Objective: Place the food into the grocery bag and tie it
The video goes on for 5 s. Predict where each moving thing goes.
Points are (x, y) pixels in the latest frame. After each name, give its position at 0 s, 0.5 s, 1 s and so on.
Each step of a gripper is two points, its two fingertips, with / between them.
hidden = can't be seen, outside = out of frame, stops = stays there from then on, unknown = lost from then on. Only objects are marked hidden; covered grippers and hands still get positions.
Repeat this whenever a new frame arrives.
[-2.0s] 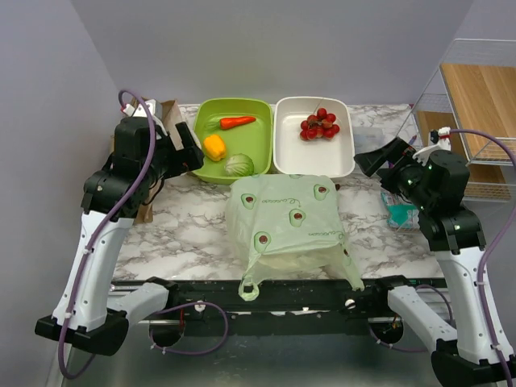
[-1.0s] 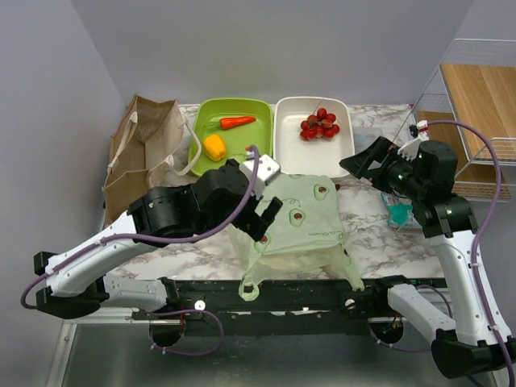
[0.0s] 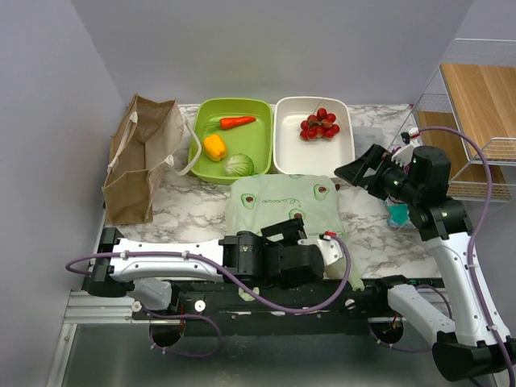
light green avocado-print plastic bag: (287, 227) (287, 227) (269, 231) (250, 235) (237, 240) (236, 245) (235, 246) (232, 241) (228, 239) stops
robot's left gripper: (282, 233)/(294, 265) (288, 233)/(291, 246) (291, 230)/(291, 230) (260, 224)/(260, 224) (238, 219)/(238, 219) (255, 224)/(255, 224) (258, 223)/(258, 223) (254, 217)/(254, 217) stops
robot's right gripper: (337, 170)/(357, 180) (336, 172)/(355, 183) (334, 170)/(354, 180) (327, 156)/(348, 168) (325, 138)/(347, 152) (325, 128)/(347, 144) (316, 110)/(335, 127) (308, 109)/(327, 125) (309, 125)/(319, 133) (314, 129)/(315, 130) (313, 124)/(314, 125)

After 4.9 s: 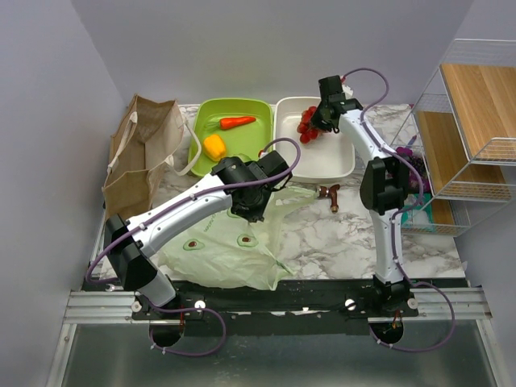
bunch of red grapes: (311, 124) (308, 119) (304, 116) (300, 131) (297, 160) (297, 194) (292, 216) (275, 224) (261, 220) (251, 217) (245, 220)
robot's left gripper: (251, 219)/(251, 219) (247, 220)/(247, 220) (245, 219)/(245, 219) (241, 220)/(241, 220) (239, 219)/(239, 219) (240, 214)/(240, 214) (242, 211)/(242, 211) (245, 210)/(245, 210) stops
robot's right gripper: (313, 126)/(315, 127) (312, 119)/(314, 119) (312, 118)/(313, 119) (310, 128)/(311, 129) (313, 160)/(314, 160) (318, 191)/(319, 191) (309, 213)/(310, 213) (289, 219)/(290, 219) (271, 215)/(272, 215) (261, 212)/(262, 212) (246, 218)/(256, 212)

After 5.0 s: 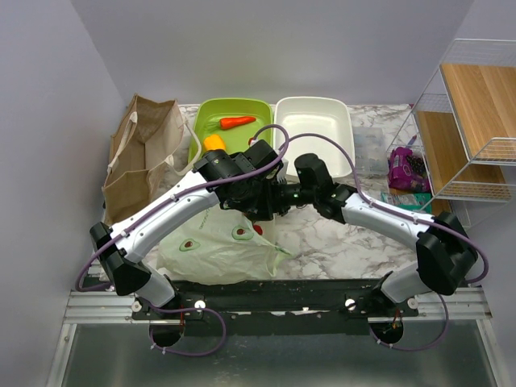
bunch of red grapes: (245, 220) (246, 227) (244, 239) (244, 241) (244, 241) (245, 240) (245, 239) (245, 239) (245, 238) stops
green cabbage: hidden (239, 166) (239, 166) (239, 166) (239, 166) (239, 166) (239, 166) (236, 166) (238, 156) (242, 137) (260, 127)
robot's left gripper: (245, 209)/(245, 209) (241, 217)/(241, 217) (232, 239)/(232, 239) (230, 246)/(230, 246) (229, 244)/(229, 244) (231, 239)/(231, 239) (232, 236)/(232, 236) (231, 235)/(231, 235) (233, 234)/(233, 234) (236, 228)/(236, 228) (238, 221)/(238, 221)
robot's right gripper: (246, 218)/(256, 212) (258, 213)/(272, 204) (268, 189)/(292, 180) (236, 156)/(262, 151) (234, 156)/(259, 155) (237, 156)/(261, 158) (230, 161)/(253, 165) (228, 164)/(246, 168) (233, 165)/(241, 167) (243, 134)/(251, 137) (264, 118)/(272, 122)

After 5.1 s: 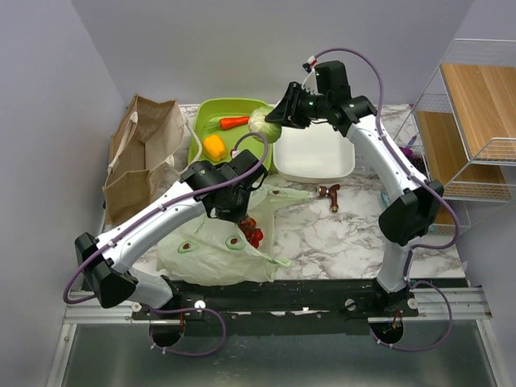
green cabbage: (264, 124) (286, 157) (294, 189) (279, 213) (252, 219) (236, 212) (231, 207) hidden hidden hidden hidden
robot's left gripper: (239, 220)/(239, 220) (239, 219)/(239, 219) (244, 215)/(244, 215) (253, 207)/(253, 207) (247, 213)/(247, 213) (235, 222)/(235, 222) (232, 215)/(232, 215) (230, 213)/(230, 213) (229, 212)/(229, 212) (220, 230)/(220, 230) (214, 241)/(214, 241)
robot's right gripper: (268, 120)/(276, 123) (290, 145)/(298, 148) (303, 192)/(310, 195) (275, 213)/(282, 216) (254, 210)/(261, 213) (238, 198)/(244, 204) (227, 189)/(238, 202) (221, 188)/(240, 198) (222, 177)/(244, 178) (228, 154)/(253, 155) (223, 150)/(246, 153)

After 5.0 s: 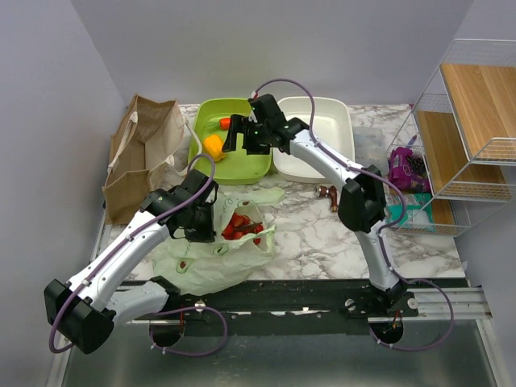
yellow bell pepper: (214, 147) (214, 147) (214, 147) (211, 148) (212, 144) (212, 136) (214, 117) (241, 133) (265, 155) (260, 203) hidden
robot's left gripper: (214, 241)/(214, 241) (211, 243)/(211, 243) (209, 243)/(209, 243) (209, 243)/(209, 243) (206, 242)/(206, 242) (204, 242)/(204, 242) (207, 236)/(207, 236) (215, 228)/(215, 228) (224, 219)/(224, 219) (227, 214)/(227, 214) (225, 214)/(225, 214)
robot's right gripper: (224, 150)/(247, 153) (215, 143)/(236, 146) (211, 145)/(231, 145) (201, 148)/(222, 140) (209, 153)/(227, 145) (211, 150)/(224, 145) (211, 124)/(226, 119) (237, 131)/(253, 126) (267, 170)/(282, 162) (264, 213)/(275, 205) (248, 251)/(257, 241)

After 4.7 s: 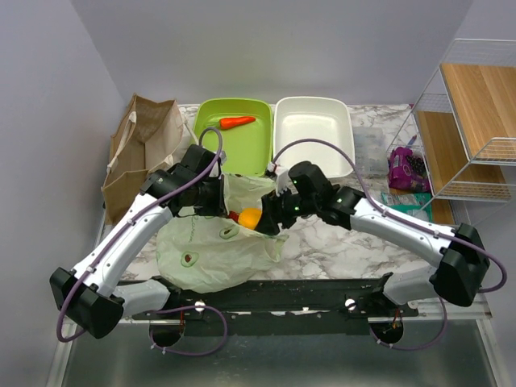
light green avocado-print plastic bag: (218, 241) (218, 242) (217, 242) (216, 243) (216, 243) (216, 243) (216, 242) (218, 236) (232, 229) (248, 231) (247, 235)
bunch of red grapes: (242, 228) (241, 229) (241, 230) (241, 231) (241, 231) (241, 231) (242, 231) hidden (268, 243) hidden (239, 253)
yellow bell pepper: (251, 220) hidden hidden hidden hidden hidden (244, 264) (247, 266) (253, 269) (262, 274) (253, 274)
robot's left gripper: (226, 214)/(226, 214) (224, 215)/(224, 215) (224, 217)/(224, 217) (223, 222)/(223, 222) (224, 221)/(224, 221) (224, 221)/(224, 221) (224, 219)/(224, 219) (226, 213)/(226, 213) (241, 189)/(241, 189) (248, 176)/(268, 180) (223, 207)/(249, 217)
robot's right gripper: (256, 231)/(266, 223) (245, 262)/(254, 251) (245, 263)/(258, 244) (254, 244)/(268, 221) (263, 216)/(285, 194) (269, 190)/(293, 173) (259, 200)/(276, 182) (268, 191)/(268, 190) (289, 193)/(290, 192) (300, 216)/(301, 216) (278, 185)/(279, 185)

